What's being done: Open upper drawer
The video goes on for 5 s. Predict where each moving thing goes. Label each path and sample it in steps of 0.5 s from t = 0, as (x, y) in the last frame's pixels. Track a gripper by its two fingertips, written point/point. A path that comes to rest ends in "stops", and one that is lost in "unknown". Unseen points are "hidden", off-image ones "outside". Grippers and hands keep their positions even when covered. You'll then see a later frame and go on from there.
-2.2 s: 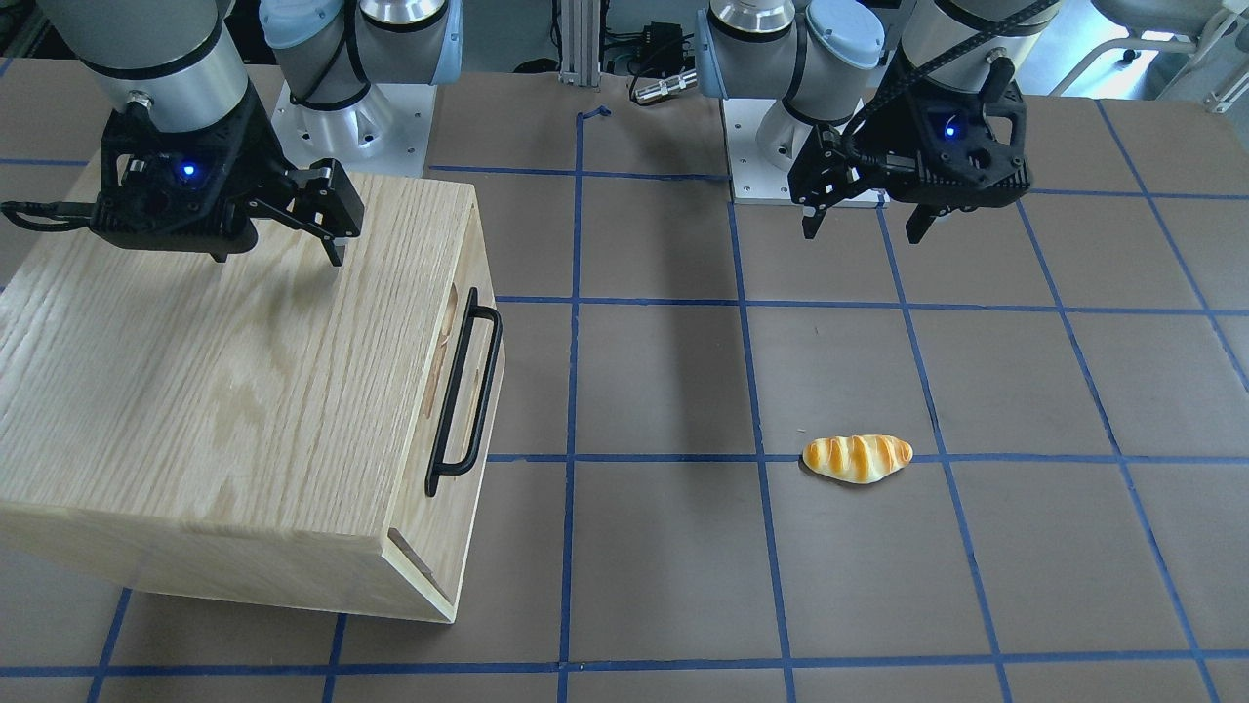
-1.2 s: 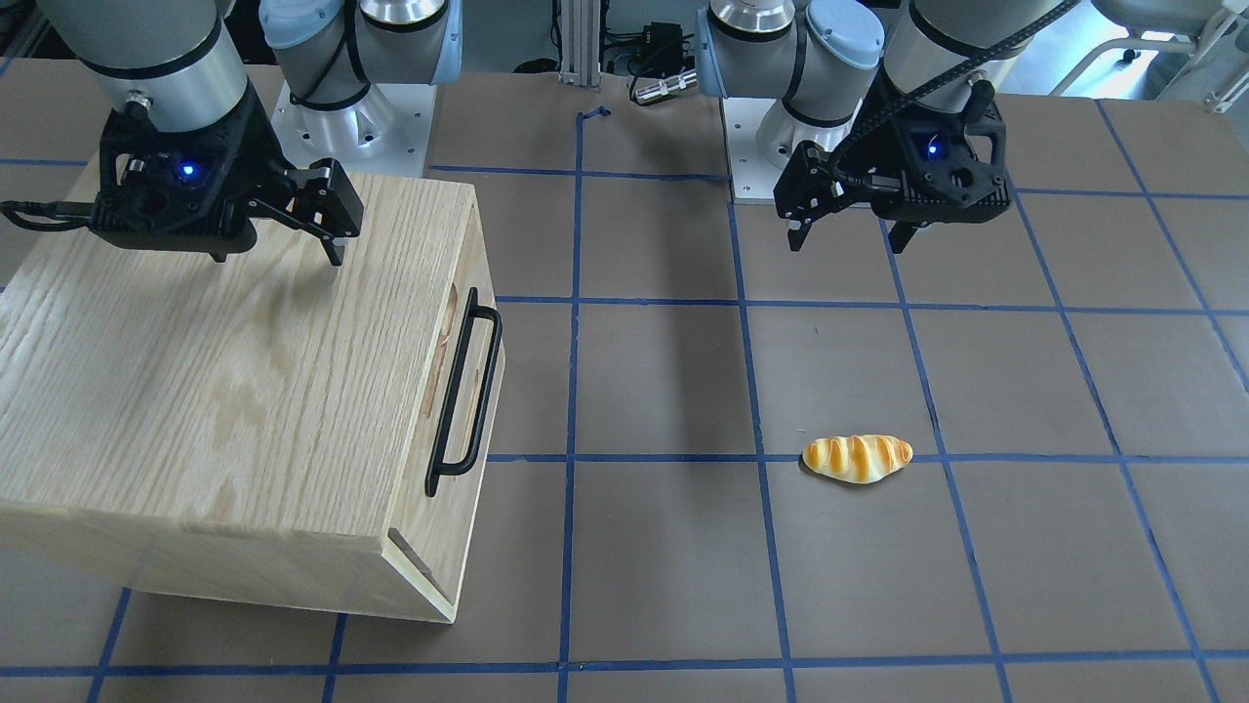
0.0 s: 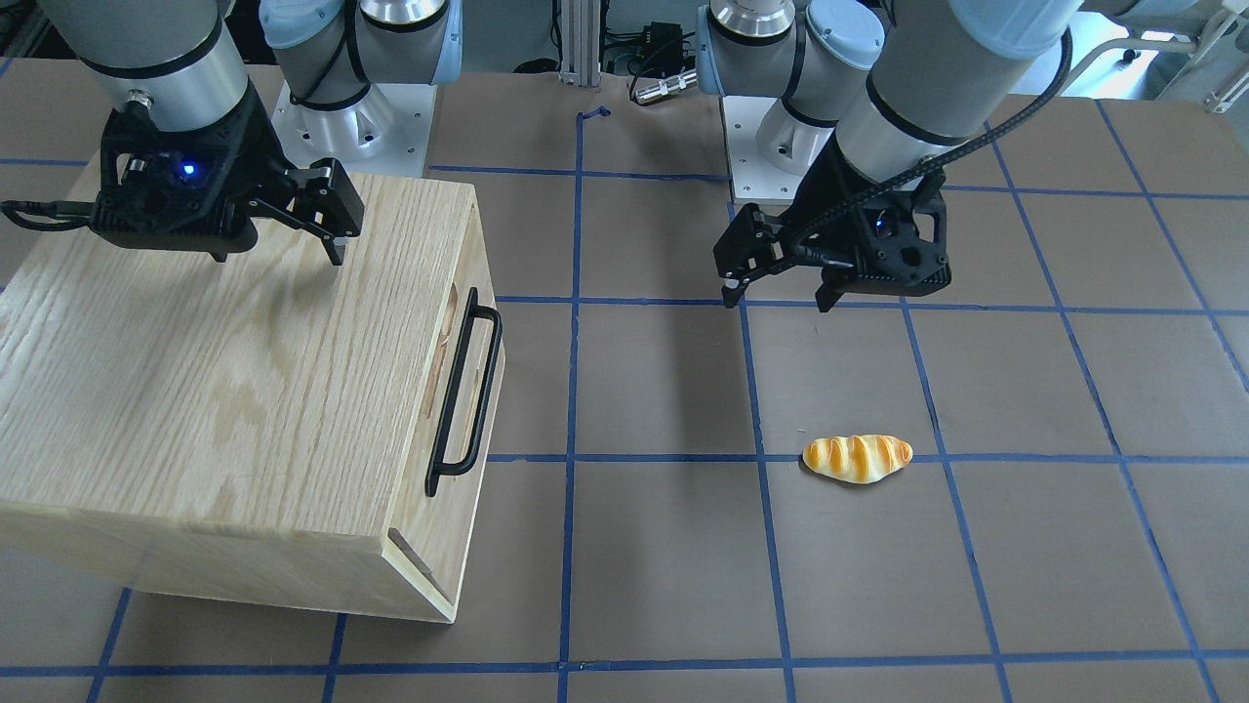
wooden upper drawer with black handle: (324, 391) (324, 391) (324, 391) (324, 391) (324, 391) (324, 391) (328, 391) (333, 392) (339, 392) (363, 393) (392, 394)
robot's left gripper: (817, 304)/(731, 301) (670, 345)/(585, 338) (597, 364)/(512, 353) (576, 366)/(491, 354) (565, 368)/(482, 354) (563, 380)/(481, 366) (564, 385)/(482, 372) (573, 387)/(490, 372) (581, 389)/(498, 371) (603, 395)/(521, 376) (641, 402)/(560, 383)

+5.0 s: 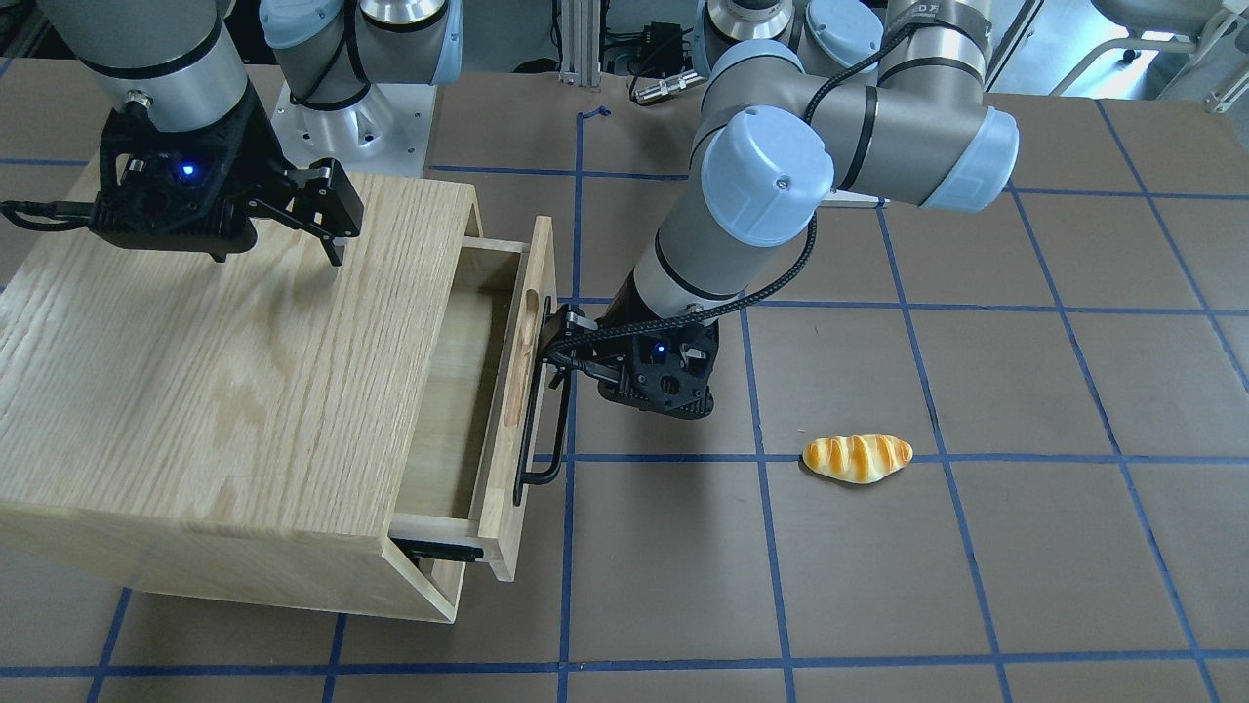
wooden upper drawer with black handle: (394, 394) (421, 397) (448, 399) (475, 401) (501, 403) (518, 404) (523, 404) stops
robot's left gripper: (645, 402)/(563, 383) (680, 404)/(599, 386) (695, 402)/(614, 385) (722, 402)/(642, 388) (747, 401)/(668, 389) (770, 395)/(689, 386) (779, 384)/(697, 376) (792, 370)/(708, 359) (925, 314)/(836, 303) (961, 234)/(863, 233) (904, 220)/(805, 221)

